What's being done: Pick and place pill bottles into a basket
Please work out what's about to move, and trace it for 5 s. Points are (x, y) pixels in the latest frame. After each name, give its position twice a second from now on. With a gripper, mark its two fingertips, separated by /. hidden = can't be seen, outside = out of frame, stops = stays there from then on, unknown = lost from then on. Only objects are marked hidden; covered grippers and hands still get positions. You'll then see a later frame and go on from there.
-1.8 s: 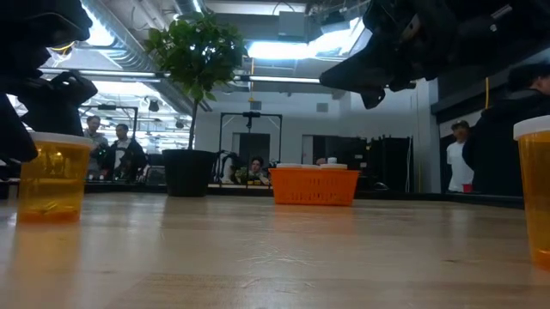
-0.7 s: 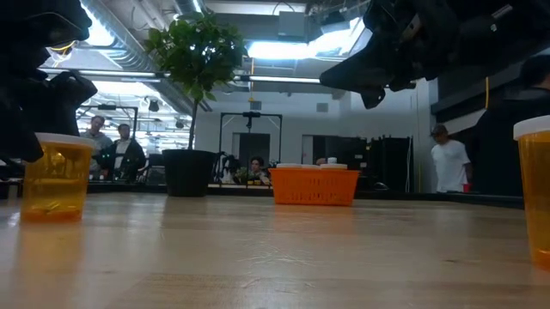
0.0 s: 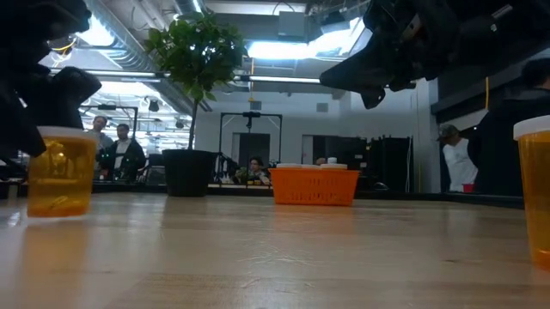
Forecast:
amber pill bottle with white cap: (62, 172) (119, 118) (202, 86) (272, 67) (287, 99) (298, 127) (302, 140) (302, 142) (302, 146) (302, 149) (306, 155)
robot's left gripper: (84, 152)/(44, 152) (131, 105)/(98, 98) (220, 56)/(208, 48) (266, 61)/(262, 53) (277, 78)/(277, 72) (298, 123)/(301, 122) (294, 133)/(299, 133) (297, 132)/(300, 132) (299, 137)/(302, 137) (297, 137)/(301, 138) (300, 146)/(304, 148)
robot's right gripper: (322, 79)/(321, 81) (322, 79)/(321, 81) (319, 75)/(318, 77) (317, 70)/(317, 72) (315, 88)/(315, 89) (318, 99)/(319, 100) (319, 99)/(319, 100) (319, 99)/(319, 100) (318, 98)/(319, 99) (316, 90)/(317, 91) (316, 89)/(317, 90)

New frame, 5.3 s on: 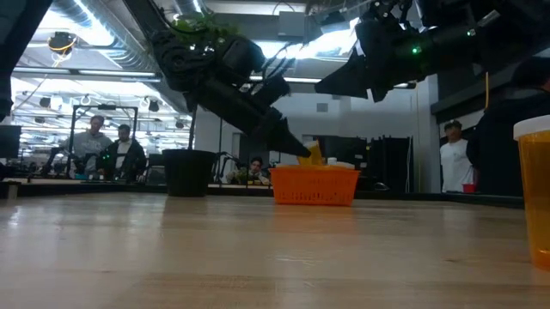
amber pill bottle with white cap: (311, 161) (308, 168) (308, 183) stops
robot's left gripper: (306, 152)/(310, 154) (303, 157)/(306, 160) (305, 153)/(309, 157) (300, 130)/(303, 133) (264, 69)/(247, 54) (244, 75)/(227, 58) (226, 56)/(206, 33) (215, 30)/outside (215, 27)/outside (218, 32)/(197, 0) (218, 34)/(197, 2)
robot's right gripper: (316, 88)/(317, 89) (316, 90)/(317, 90) (316, 90)/(317, 90) (318, 89)/(319, 90) (369, 57)/(369, 58) (466, 58)/(466, 58) outside outside outside outside outside

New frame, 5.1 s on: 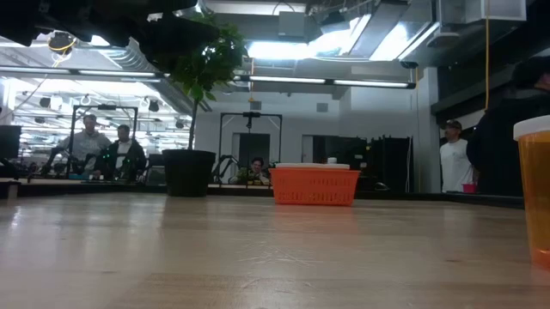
amber pill bottle with white cap: (543, 193) (543, 193) (541, 193) (539, 192) (541, 170) (539, 101) (479, 7) (363, 10) (327, 26) (321, 37) (329, 46)
robot's left gripper: (218, 34)/(197, 2) (218, 35)/(198, 4) (218, 35)/(198, 5) (216, 44)/(196, 15) (216, 44)/(196, 15) (216, 43)/(196, 14) (216, 42)/(196, 14) (228, 33)/(213, 5) (270, 27)/(264, 1) (300, 40)/(302, 19) (290, 22)/outside
robot's right gripper: outside outside outside/(539, 257) outside/(518, 255) outside/(527, 259) outside/(532, 170) outside/(441, 30) (354, 18)/(343, 43) (295, 33)/(293, 51) (288, 44)/(286, 58) (293, 54)/(290, 66)

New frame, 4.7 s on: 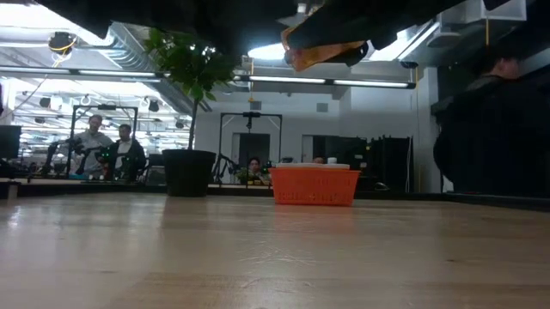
amber pill bottle with white cap: (326, 40) (331, 50) (396, 139) (436, 164) (436, 174) (436, 183) (435, 189) (434, 189) (434, 189) (434, 189) (424, 170)
robot's left gripper: (296, 34)/(297, 13) (287, 36)/(282, 13) (286, 33)/(279, 12) (286, 34)/(280, 10) (286, 34)/(280, 10) (286, 34)/(280, 10) (286, 34)/(280, 11) (286, 39)/(280, 17) stops
robot's right gripper: (288, 44)/(286, 58) (297, 61)/(294, 73) (380, 169)/(378, 172) (434, 206)/(431, 203) (444, 225)/(437, 219) (446, 227)/(434, 218) (440, 191)/(428, 185) (456, 201)/(445, 197) (445, 214)/(438, 216) (431, 227)/(424, 223) (432, 229)/(427, 226)

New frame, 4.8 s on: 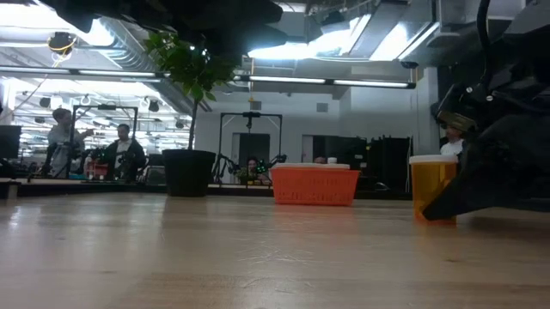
amber pill bottle with white cap: (434, 190) (408, 141) (382, 92) (337, 51) (328, 47) (328, 48) (327, 48) (325, 47) (323, 45) (322, 45) (318, 48)
robot's left gripper: (286, 39)/(280, 17) (286, 39)/(280, 17) (285, 39)/(280, 14) (288, 29)/outside (302, 47)/(303, 15) (324, 51)/(332, 24) (323, 59)/(331, 33) (324, 55)/(332, 30) (326, 47)/(331, 27) stops
robot's right gripper: (432, 228)/(426, 225) (439, 213)/(428, 215) (375, 126)/(366, 136) (322, 78)/(320, 89) (316, 74)/(314, 85) (315, 76)/(313, 87) (310, 71)/(309, 82) (305, 68)/(304, 79) (303, 66)/(303, 77) (305, 68)/(304, 79) (326, 62)/(320, 76)

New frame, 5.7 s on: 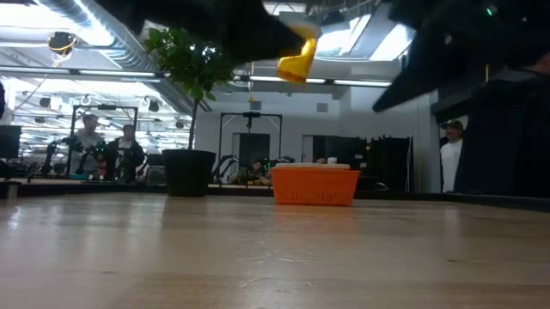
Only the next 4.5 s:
amber pill bottle with white cap: (298, 53) (292, 85) (285, 117) (286, 131) (290, 141) (296, 147) (294, 153) (292, 158) (291, 168) (290, 180)
robot's left gripper: (301, 52)/(304, 43) (290, 85)/(294, 77) (287, 115)/(291, 107) (287, 131)/(291, 121) (296, 146)/(302, 137) (297, 151)/(303, 143) (295, 151)/(301, 146) (293, 155)/(300, 151) (292, 159)/(299, 155) (291, 161)/(299, 157)
robot's right gripper: (378, 107)/(376, 109) (385, 133)/(385, 133) (366, 118)/(366, 118) stops

